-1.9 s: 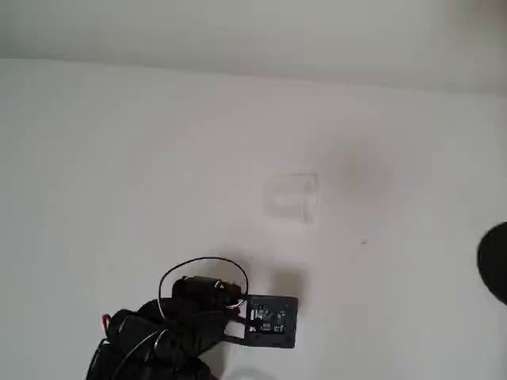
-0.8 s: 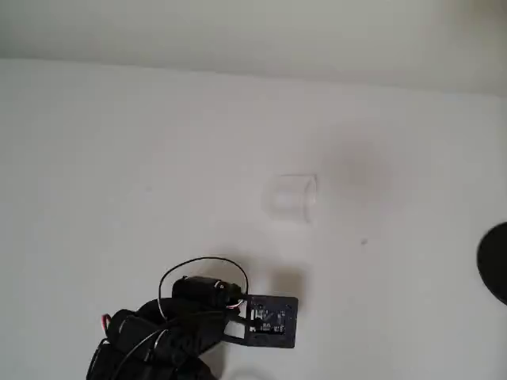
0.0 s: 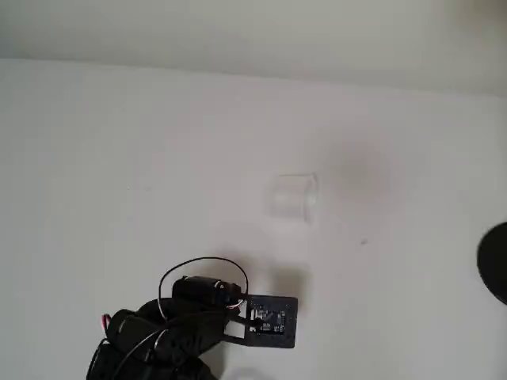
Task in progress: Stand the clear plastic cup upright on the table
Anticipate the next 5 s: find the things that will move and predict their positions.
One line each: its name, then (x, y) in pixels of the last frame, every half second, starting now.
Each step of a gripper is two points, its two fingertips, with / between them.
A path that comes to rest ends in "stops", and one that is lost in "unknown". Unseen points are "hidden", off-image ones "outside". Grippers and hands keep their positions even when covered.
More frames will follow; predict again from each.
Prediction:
clear plastic cup: (291, 198) (291, 198) (291, 198) (291, 198) (291, 198) (291, 198) (295, 165) (301, 160) (302, 190) (299, 198) (295, 198)
gripper: (241, 279)/(241, 279) (241, 279)/(241, 279) (246, 248)/(243, 228) (254, 223)/(262, 158) (288, 208)/(304, 150) (304, 207)/(313, 172) (304, 173)/(296, 136) (320, 125)/(287, 96) (322, 184)/(287, 169) (322, 211)/(260, 185) (325, 199)/(257, 168)

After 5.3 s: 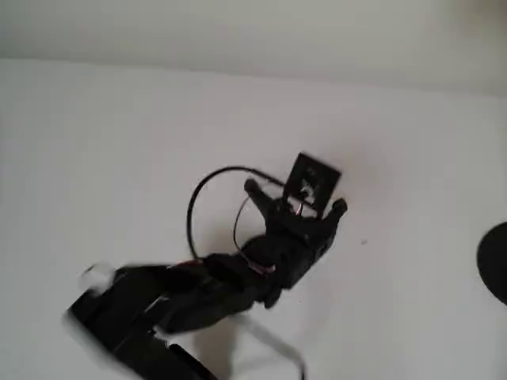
gripper: (335, 188)/(265, 146) (320, 207)/(291, 138) (278, 235)/(280, 222) (245, 227)/(245, 223) (242, 254)/(242, 254) (247, 277)/(247, 277) stops

